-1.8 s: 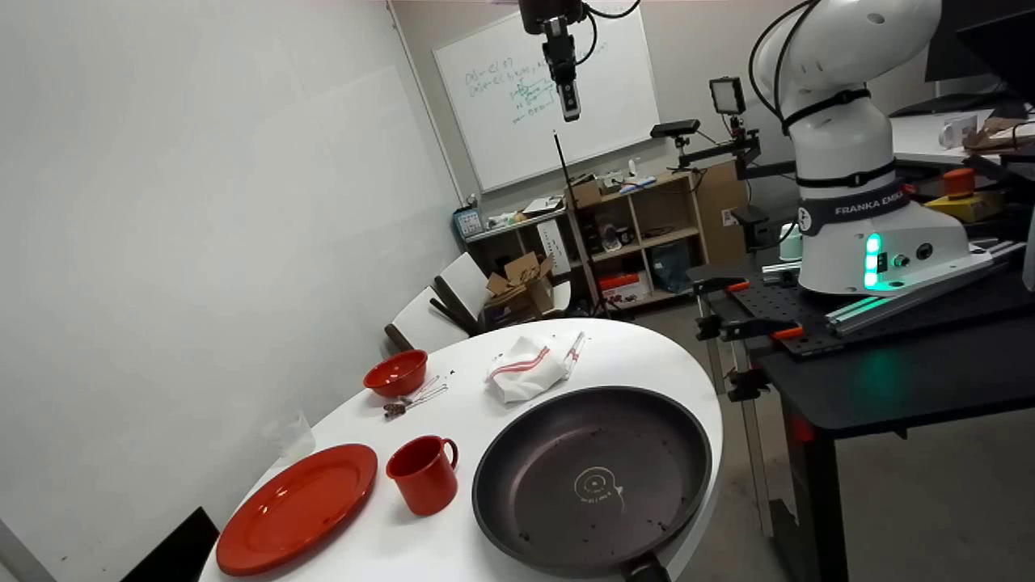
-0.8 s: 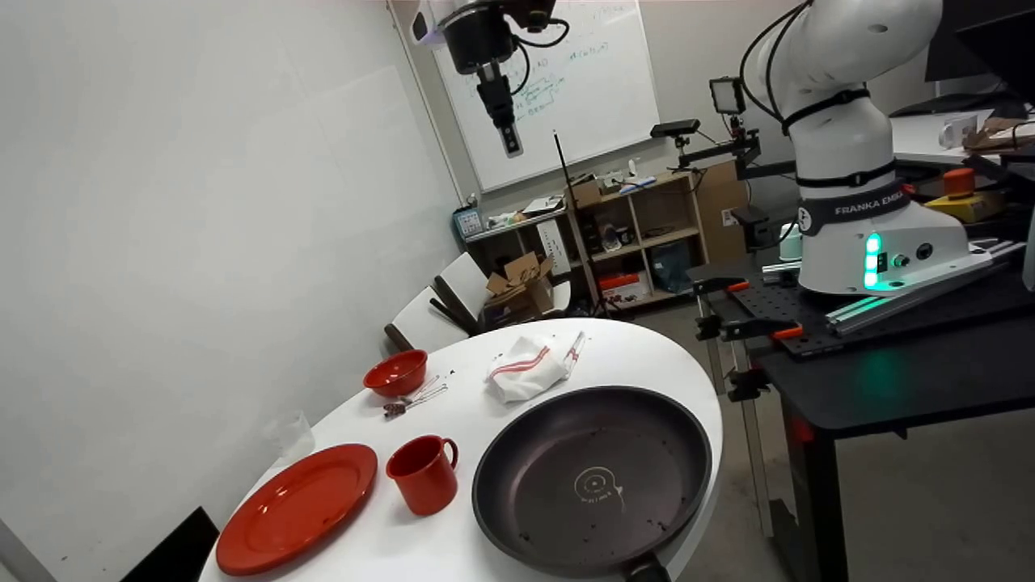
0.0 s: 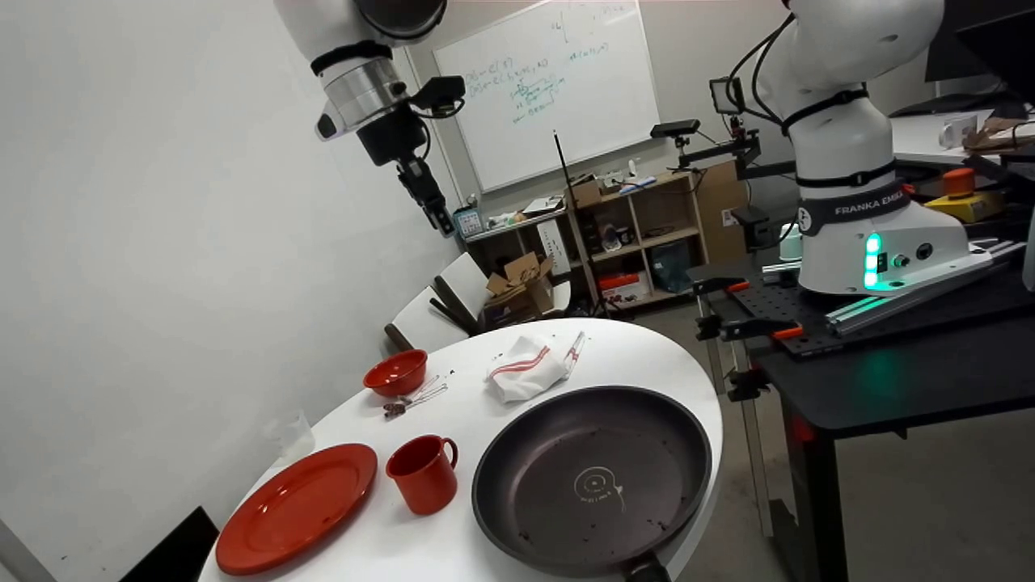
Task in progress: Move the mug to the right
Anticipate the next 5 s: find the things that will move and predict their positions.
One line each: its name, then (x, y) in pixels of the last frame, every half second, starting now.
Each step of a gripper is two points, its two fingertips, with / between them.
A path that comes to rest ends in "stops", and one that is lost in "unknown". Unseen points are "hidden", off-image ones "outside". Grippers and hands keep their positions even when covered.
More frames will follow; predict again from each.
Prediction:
gripper: (439, 228)/(449, 238) (401, 277)/(408, 288) (399, 328)/(401, 342) (408, 349)/(409, 364) (415, 359)/(416, 375) (436, 399)/(440, 415) (443, 407)/(451, 419) (434, 424)/(443, 436) (410, 419)/(412, 433) (418, 429)/(419, 445) (423, 440)/(423, 454)

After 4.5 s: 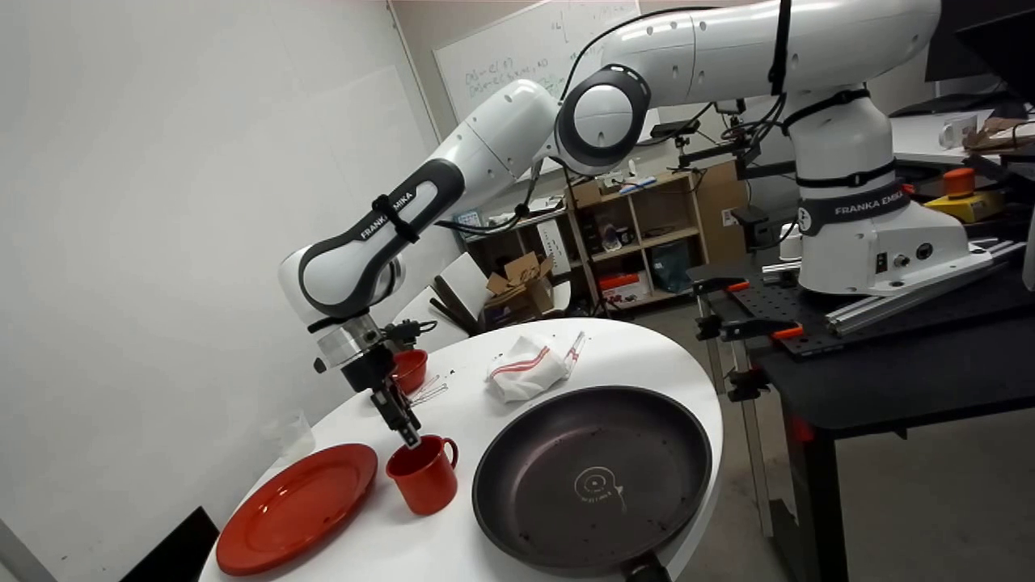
red mug: (424, 475) (424, 475) (424, 473) (423, 468) (423, 454) (439, 431) (455, 408) (472, 383) (489, 355) (511, 328) (528, 312)
gripper: (417, 429)/(418, 444) (423, 440)/(423, 454) (425, 448)/(425, 452) (425, 449)/(425, 451) (421, 436)/(421, 438) (426, 411)/(425, 412) (449, 387)/(449, 388) (475, 375)/(474, 376) (488, 350)/(487, 350) (523, 320)/(521, 320) (545, 304)/(543, 304)

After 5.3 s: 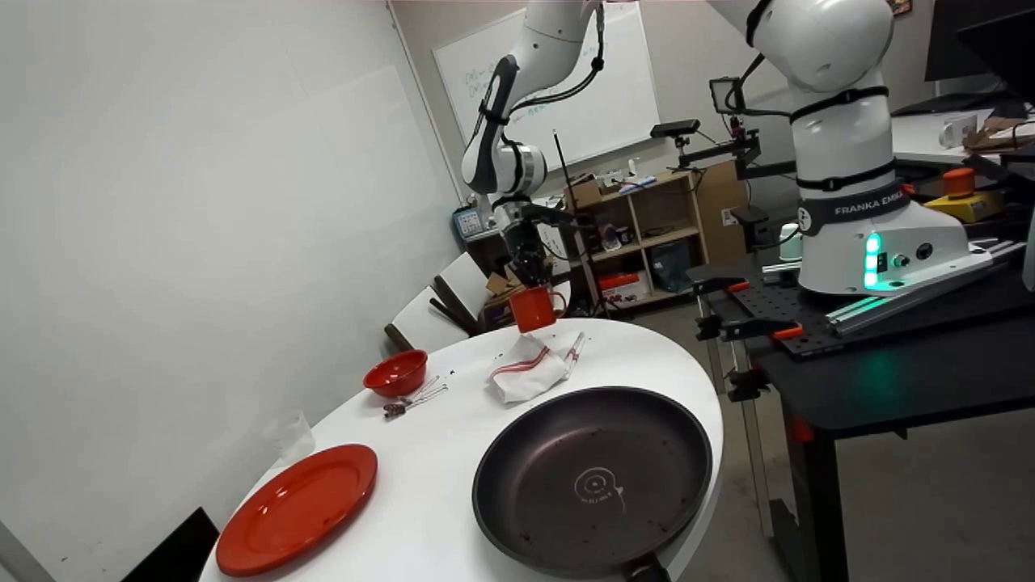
red mug: (532, 309) (537, 307) (569, 299) (590, 293) (596, 291) (596, 292) (595, 293) (594, 302) (593, 310) stops
gripper: (546, 303)/(544, 303) (550, 300)/(548, 300) (582, 290)/(580, 291) (610, 282)/(607, 283) (613, 280)/(611, 280) (613, 280)/(611, 280) (609, 282)/(606, 283) (604, 291)/(602, 292) (605, 299)/(602, 300) stops

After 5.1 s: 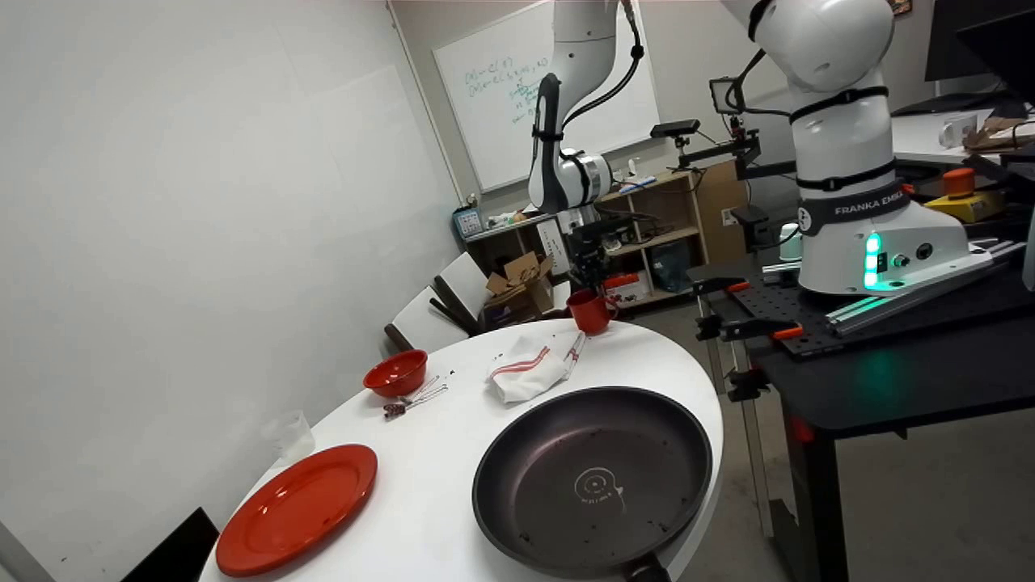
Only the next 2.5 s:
gripper: (602, 300)/(599, 301) (601, 301)/(598, 302) (604, 304)/(600, 305) (609, 300)/(593, 307) (613, 293)/(585, 305) (617, 280)/(588, 291)

